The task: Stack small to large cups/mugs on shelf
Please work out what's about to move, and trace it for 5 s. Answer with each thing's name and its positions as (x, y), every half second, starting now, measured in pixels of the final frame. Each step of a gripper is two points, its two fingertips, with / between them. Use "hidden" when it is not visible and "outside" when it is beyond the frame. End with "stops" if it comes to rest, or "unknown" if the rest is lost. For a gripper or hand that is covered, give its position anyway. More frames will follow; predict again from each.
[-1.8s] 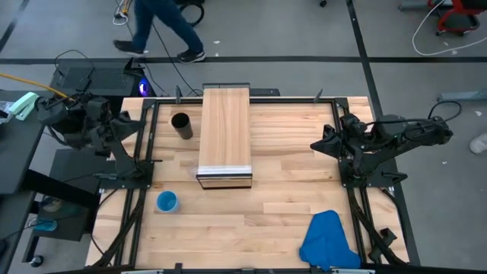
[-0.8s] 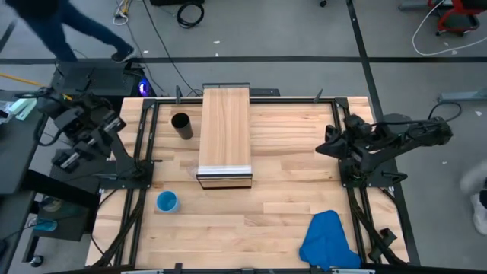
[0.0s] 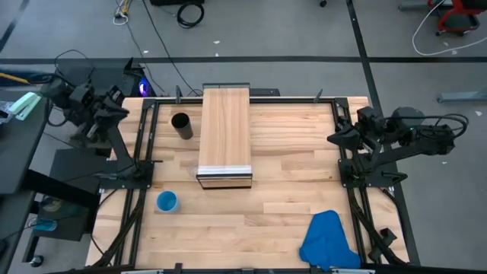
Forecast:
robot's left gripper: (130, 113)/(128, 116) (138, 97)/(137, 99) (144, 105)/(144, 106) (145, 106)/(145, 107) (145, 104)/(145, 105) (150, 122)/(150, 122) (140, 101)/(139, 103) (131, 99)/(130, 101) (134, 86)/(134, 87) (121, 81)/(121, 81) (104, 80)/(104, 80)

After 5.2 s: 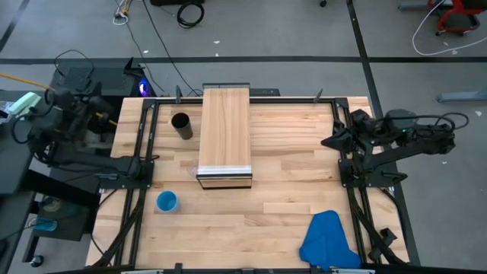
clear plastic mug: (196, 169) (196, 169) (196, 169) (196, 169) (196, 169) (196, 169) (196, 169) (196, 169) (196, 169) (195, 167) (193, 158)
robot's left gripper: (100, 81)/(100, 81) (132, 107)/(133, 108) (143, 134)/(144, 135) (160, 148)/(162, 150) (176, 156)/(180, 158) (183, 161)/(187, 163) (187, 163)/(191, 165) (187, 164)/(192, 167) (189, 163)/(191, 163) (189, 162)/(190, 163) (178, 160)/(178, 160)
robot's right gripper: (321, 143)/(321, 143) (314, 150)/(313, 150) (314, 151)/(314, 151) (314, 152)/(314, 151) stops

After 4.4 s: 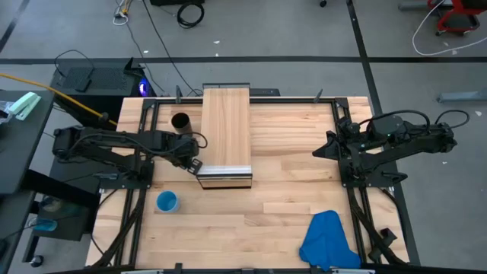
clear plastic mug: (196, 169) (193, 160) (191, 151) (193, 145) (213, 149) (223, 153) stops
robot's left gripper: (189, 163)/(190, 163) (180, 161)/(180, 161) (165, 143)/(165, 143) (182, 134)/(182, 134) (204, 136)/(204, 136) (209, 147)/(209, 147) (212, 147)/(212, 147) (214, 147)/(214, 147) (214, 146)/(216, 147) (212, 144)/(215, 145) (197, 137)/(200, 138)

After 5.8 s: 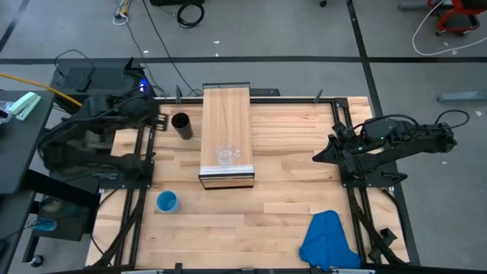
robot's left gripper: (153, 116)/(155, 116) (141, 147)/(141, 147) (144, 173)/(144, 173) (143, 178)/(144, 178) (155, 175)/(156, 176) (158, 185)/(158, 186) (159, 192)/(159, 193) (161, 193)/(161, 193) (161, 191)/(163, 194) stops

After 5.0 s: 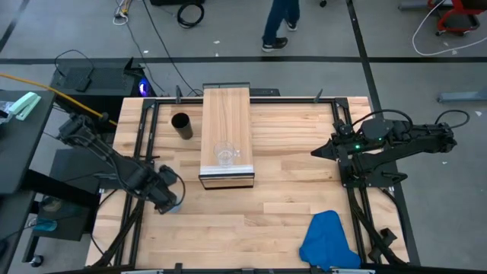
blue plastic cup: (169, 202) (169, 202) (168, 202) (170, 203) (178, 196) (182, 143) (186, 90) (207, 91) (223, 106) (225, 113) (223, 119)
robot's left gripper: (162, 190)/(165, 195) (165, 191)/(167, 195) (163, 191)/(165, 194) (165, 194)/(166, 194) (173, 196)/(174, 196) (179, 162)/(179, 162) (173, 89)/(173, 89) (192, 89)/(193, 89) (213, 101)/(214, 102) (216, 106)/(216, 106) (212, 116)/(212, 116)

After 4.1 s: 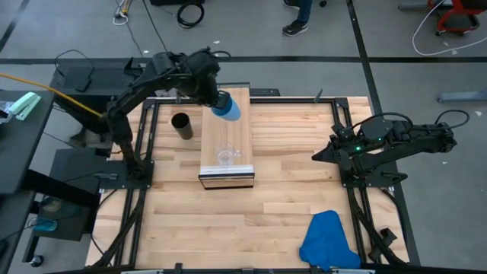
blue plastic cup: (226, 109) (224, 114) (222, 120) (221, 126) stops
robot's left gripper: (215, 103)/(216, 103) (215, 109)/(215, 109) (211, 117)/(212, 117) (212, 120)/(212, 120) (213, 119)/(216, 120) (214, 118)/(216, 119) (212, 117)/(216, 119) (212, 105)/(216, 106) (191, 75)/(195, 77) (164, 68)/(167, 69) (160, 92)/(163, 93)

